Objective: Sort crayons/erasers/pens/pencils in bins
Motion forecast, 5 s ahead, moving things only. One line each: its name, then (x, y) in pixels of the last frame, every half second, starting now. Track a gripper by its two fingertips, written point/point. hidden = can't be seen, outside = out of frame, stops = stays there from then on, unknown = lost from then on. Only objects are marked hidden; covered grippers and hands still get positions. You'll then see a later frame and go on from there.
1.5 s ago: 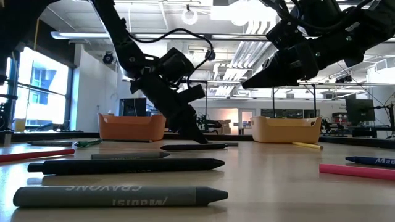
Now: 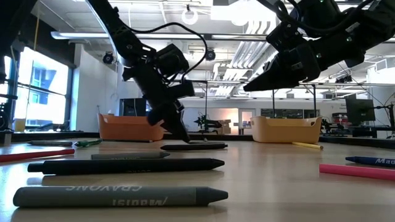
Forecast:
gray crayon: (201, 142) (200, 142) (199, 142) (195, 142) (190, 141) stops
robot's left gripper: (188, 141)/(188, 141) (191, 138)/(191, 139) (197, 142)/(196, 143) (192, 146)/(192, 146) (182, 133)/(182, 133) (168, 102)/(168, 102) (176, 107)/(176, 107) (175, 82)/(175, 82) (167, 71)/(167, 71) (166, 74)/(166, 74) (166, 76)/(166, 76)
robot's right gripper: (244, 89)/(244, 89) (244, 89)/(244, 89) (244, 89)/(244, 89) (244, 89)/(244, 89) (245, 90)/(245, 90) (245, 91)/(245, 91) (234, 82)/(234, 82) (204, 102)/(204, 102) (204, 116)/(204, 116) (201, 130)/(202, 130) (198, 136)/(200, 136)

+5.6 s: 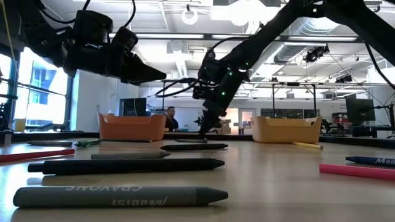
black pen: (206, 141) (206, 141) (206, 141) (206, 141) (212, 141) (224, 142) (244, 107) (280, 117) hidden hidden hidden
robot's left gripper: (166, 76)/(166, 76) (166, 76)/(166, 76) (166, 76)/(166, 76) (166, 77)/(166, 77) (166, 78)/(166, 78) (166, 78)/(165, 78) (165, 81)/(165, 81) (165, 81)/(165, 81) (165, 80)/(165, 80) (179, 76)/(179, 76) (191, 83)/(191, 83)
robot's right gripper: (200, 135)/(201, 135) (202, 132)/(202, 132) (201, 134)/(201, 134) (207, 136)/(208, 136) (205, 140)/(210, 141) (220, 142)/(220, 142) (237, 102)/(237, 102) (279, 118)/(279, 118) (283, 132)/(284, 131) (281, 123)/(281, 122) (268, 86)/(268, 86)

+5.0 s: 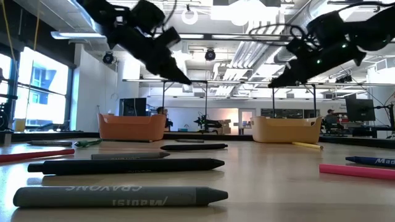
gray crayon: (190, 141) (190, 141) (190, 141) (190, 141) (190, 141) (190, 141) (189, 141) (184, 140) (184, 137) (181, 141) (181, 142)
robot's left gripper: (191, 83)/(191, 83) (192, 107)/(192, 107) (194, 125)/(194, 125) (194, 131)/(192, 133) (190, 133)/(189, 134) (188, 141)/(186, 142) (185, 141)/(185, 142) (181, 141)/(181, 141) (179, 135)/(179, 135) (176, 140)/(176, 140) (177, 141)/(175, 141)
robot's right gripper: (268, 86)/(268, 86) (269, 81)/(269, 81) stops

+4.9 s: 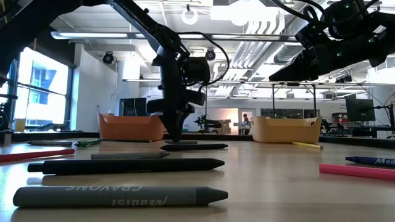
gray crayon: (181, 142) (180, 142) (181, 138) (182, 133) (180, 116) (167, 92) (150, 95) (140, 111) hidden hidden hidden
robot's left gripper: (178, 141)/(176, 141) (171, 141)/(167, 142) (172, 145)/(169, 145) (171, 144)/(171, 144) (175, 118)/(175, 118) (156, 88)/(156, 88) (139, 99)/(139, 99) (134, 113)/(134, 113) (133, 124)/(133, 124) (133, 123)/(133, 124) (139, 103)/(139, 103)

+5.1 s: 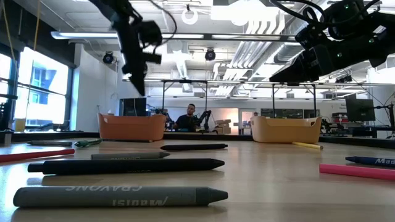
dark green pencil: (126, 141) (126, 141) (126, 141) (126, 141) (126, 141) (126, 141) (126, 141) (126, 141) (126, 141) (125, 141) (119, 133)
robot's left gripper: (144, 95)/(144, 95) (175, 69)/(175, 69) (177, 102)/(177, 102) (163, 107)/(162, 107) (142, 117)/(142, 117) (159, 129)/(159, 129) (158, 135)/(155, 137) (156, 138)/(153, 140) (153, 139)/(151, 140) (150, 146)/(148, 147) (149, 142)/(148, 142)
robot's right gripper: (270, 80)/(270, 80) (270, 81)/(270, 81) (270, 77)/(270, 77) (272, 62)/(272, 62) (269, 68)/(269, 68) (267, 76)/(267, 76) stops

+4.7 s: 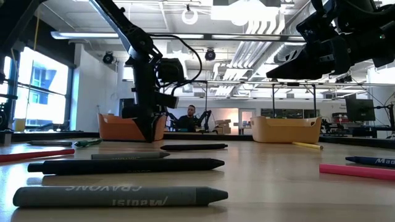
dark green pencil: (125, 141) (115, 128) (94, 104) (44, 65) hidden hidden hidden hidden hidden hidden hidden
robot's left gripper: (149, 145)/(148, 146) (148, 132)/(148, 132) (136, 100)/(136, 100) (95, 70)/(95, 70) outside outside outside (22, 58)/(17, 55) (116, 69)/(116, 68) (132, 54)/(132, 54) (141, 55)/(141, 55)
robot's right gripper: (267, 75)/(267, 75) (267, 75)/(267, 75) (267, 76)/(267, 76) (267, 76)/(267, 76) (268, 79)/(268, 79) (269, 80)/(269, 80) (269, 80)/(269, 80) (267, 75)/(267, 75) (269, 75)/(269, 75) (286, 95)/(286, 95) (307, 134)/(315, 134)

